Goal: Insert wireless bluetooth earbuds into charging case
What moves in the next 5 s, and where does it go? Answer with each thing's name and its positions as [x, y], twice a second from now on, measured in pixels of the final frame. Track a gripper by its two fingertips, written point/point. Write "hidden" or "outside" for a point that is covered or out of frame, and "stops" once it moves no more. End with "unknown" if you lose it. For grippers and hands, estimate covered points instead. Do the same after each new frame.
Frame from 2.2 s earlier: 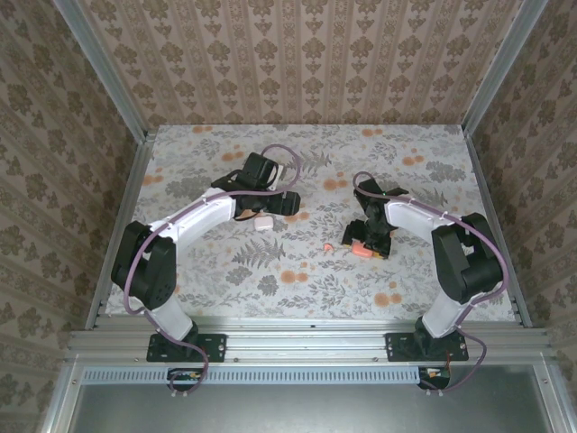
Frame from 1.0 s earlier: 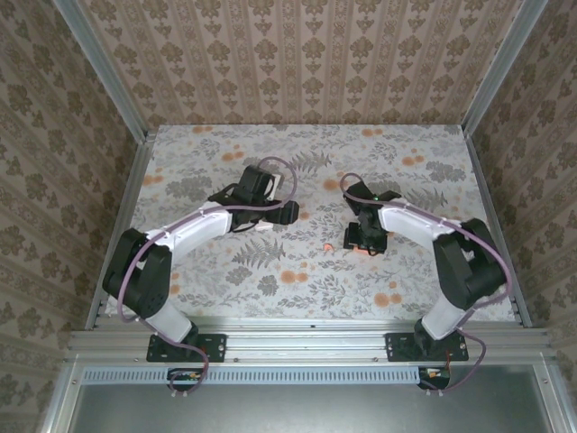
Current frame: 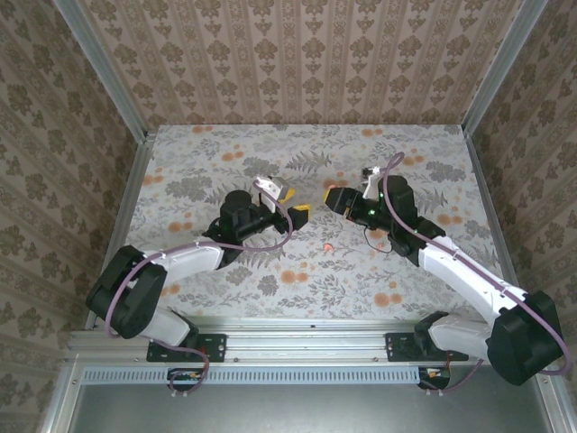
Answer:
pink earbud charging case: [331, 192] [324, 187] [318, 182] [312, 182] [309, 180] [305, 183] [306, 189] [307, 189] [308, 189] [311, 197] [317, 211]
robot's left gripper: [296, 191]/[311, 205] [298, 189]/[313, 204] [304, 187]/[316, 203] [307, 179]/[317, 193] [311, 183]/[315, 190] [305, 184]/[307, 189] [307, 191]/[307, 196] [309, 188]/[309, 194] [310, 188]/[309, 194] [302, 179]/[303, 195] [299, 195]/[301, 219]
robot's right gripper: [326, 194]/[337, 199] [319, 187]/[327, 193] [313, 181]/[319, 188] [306, 184]/[312, 190] [304, 181]/[311, 189] [325, 188]/[337, 181] [323, 210]/[329, 189] [316, 209]/[318, 186] [313, 198]/[313, 190] [320, 191]/[321, 186] [331, 211]/[331, 206]

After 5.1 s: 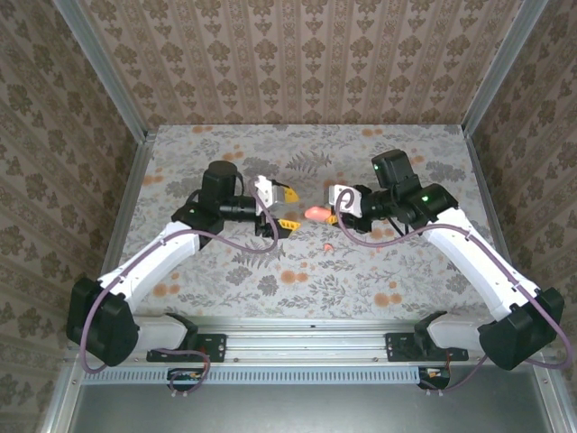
pink earbud charging case: [318, 214] [314, 218] [309, 223] [307, 224] [309, 218] [308, 216] [300, 215] [284, 212] [270, 206] [263, 206] [261, 208]
robot's left gripper: [299, 200]/[301, 224] [305, 216]/[304, 235] [306, 222]/[305, 234] [306, 224]/[306, 230] [306, 217]/[306, 224] [306, 219]/[306, 226] [300, 220]/[301, 225] [284, 215]/[287, 219] [269, 210]/[272, 214] [263, 212]/[266, 215] [259, 213]/[263, 216]
robot's right gripper: [328, 216]/[328, 211] [317, 227]/[317, 222] [315, 228]/[314, 223] [314, 228]/[314, 210] [314, 220]/[316, 202] [322, 198]/[326, 181] [328, 188]/[336, 175] [334, 217]/[347, 210] [329, 231]/[342, 223] [319, 240]/[329, 231] [319, 250]/[327, 240]

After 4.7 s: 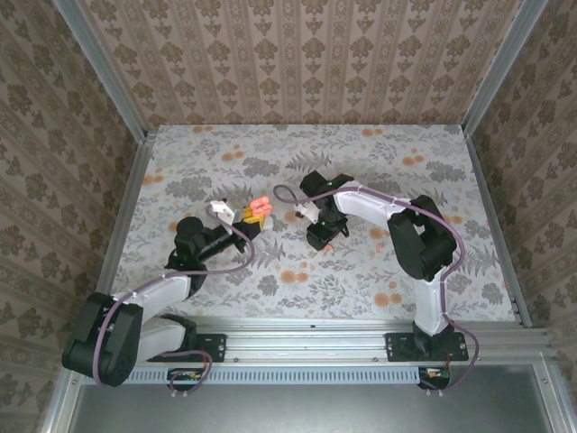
pink earbud charging case: [261, 207] [261, 209] [261, 211] [267, 211] [279, 207] [292, 204] [295, 203] [295, 203] hidden hidden hidden
pink wireless earbud: [328, 246] hidden hidden hidden hidden [296, 201] [293, 202] [290, 203] hidden hidden hidden
robot's left gripper: [260, 211]/[264, 215] [258, 213]/[262, 216] [259, 215]/[262, 218] [269, 219]/[272, 223] [289, 213]/[292, 217] [297, 207]/[300, 211] stops
robot's right gripper: [317, 244]/[327, 234] [322, 248]/[328, 240] [325, 245]/[328, 241] [327, 231]/[331, 229] [322, 204]/[326, 203] [301, 192]/[305, 191] [296, 195]/[300, 194] [293, 195]/[297, 194] [289, 198]/[293, 197] stops

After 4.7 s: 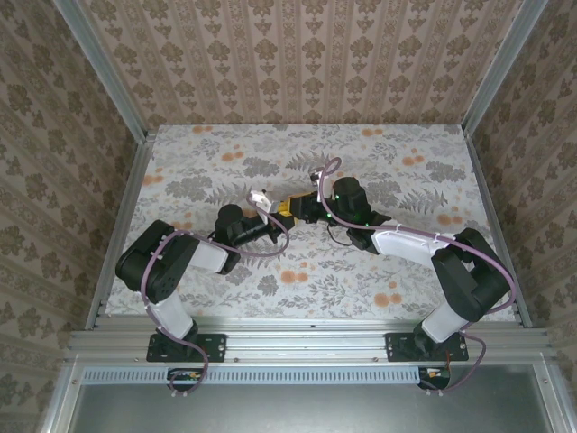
robot's right gripper: [287, 200]/[293, 198] [284, 200]/[293, 196] [293, 195]/[304, 192] [288, 192]/[299, 194] [281, 196]/[291, 198] [280, 203]/[289, 204] [277, 202]/[286, 204] [278, 206]/[287, 207] [280, 208]/[288, 208] [282, 209]/[291, 209] [284, 206]/[294, 206]

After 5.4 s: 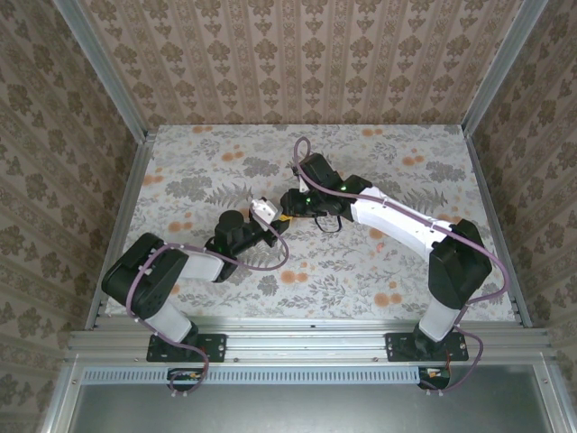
robot's right gripper: [284, 206]/[293, 206] [284, 197]/[294, 197] [309, 194]/[319, 191] [306, 215]/[317, 206] [294, 218]/[305, 208] [294, 215]/[306, 206] [295, 210]/[308, 202] [295, 205]/[309, 197] [295, 205]/[308, 196] [293, 212]/[302, 208] [289, 211]/[297, 209]

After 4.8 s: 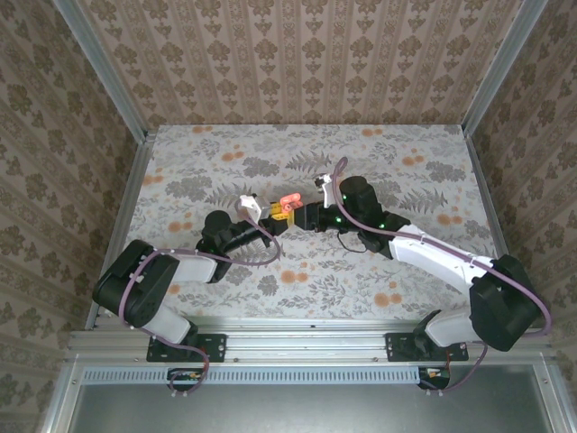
robot's right gripper: [291, 212]/[299, 209] [289, 209]/[296, 207] [291, 206]/[298, 204] [296, 198]/[303, 196] [288, 202]/[294, 200] [286, 206]/[292, 205] [288, 202]/[293, 201] [287, 200]/[292, 199] [290, 196]/[295, 195] [285, 202]/[290, 201] [283, 202]/[287, 201]

